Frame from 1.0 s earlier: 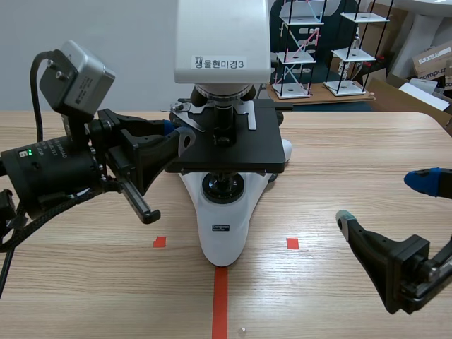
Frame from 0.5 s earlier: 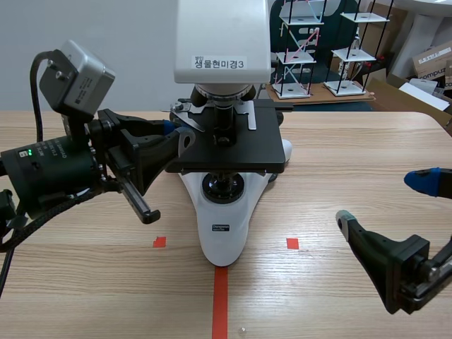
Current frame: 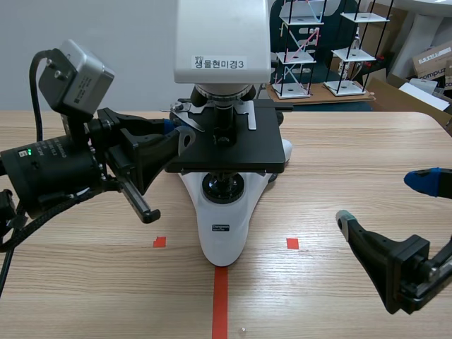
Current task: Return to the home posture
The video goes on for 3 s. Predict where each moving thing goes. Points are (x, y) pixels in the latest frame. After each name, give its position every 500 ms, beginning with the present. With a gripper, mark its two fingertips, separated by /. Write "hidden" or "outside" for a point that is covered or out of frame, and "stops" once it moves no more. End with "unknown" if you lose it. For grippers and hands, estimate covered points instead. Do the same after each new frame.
robot's left gripper: (187, 135)/(187, 135) (170, 132)/(179, 140) (92, 148)/(131, 183) (56, 181)/(105, 233) (50, 178)/(100, 230) stops

